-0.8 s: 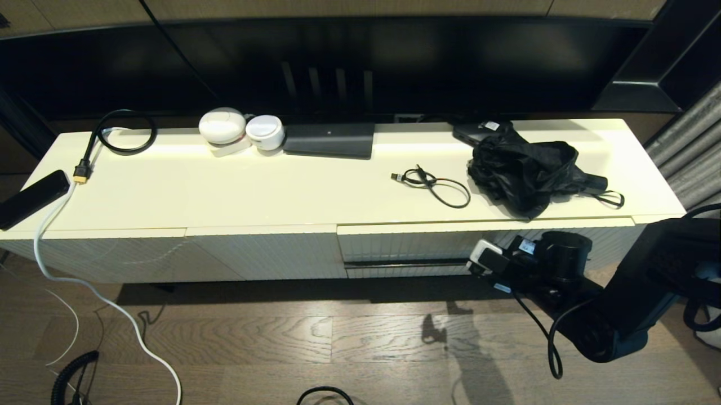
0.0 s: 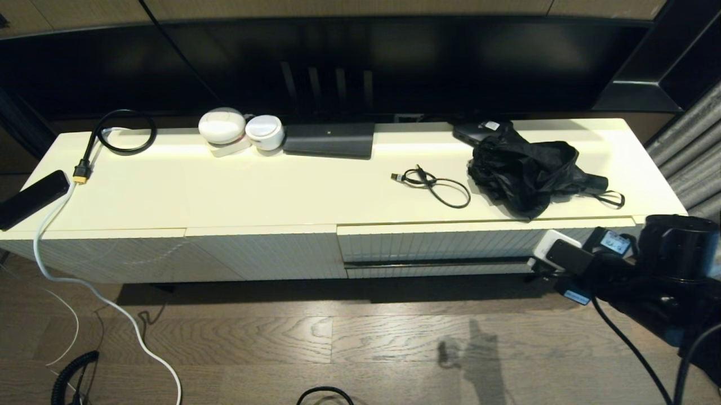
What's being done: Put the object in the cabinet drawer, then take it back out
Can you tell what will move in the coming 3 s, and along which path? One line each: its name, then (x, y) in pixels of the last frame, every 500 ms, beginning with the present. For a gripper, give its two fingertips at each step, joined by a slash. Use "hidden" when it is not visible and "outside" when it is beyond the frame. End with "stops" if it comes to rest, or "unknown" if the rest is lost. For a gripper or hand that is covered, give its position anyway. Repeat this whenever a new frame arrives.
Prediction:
robot's right gripper: (551, 246)/(552, 245) (665, 281)/(667, 279) outside outside outside outside outside

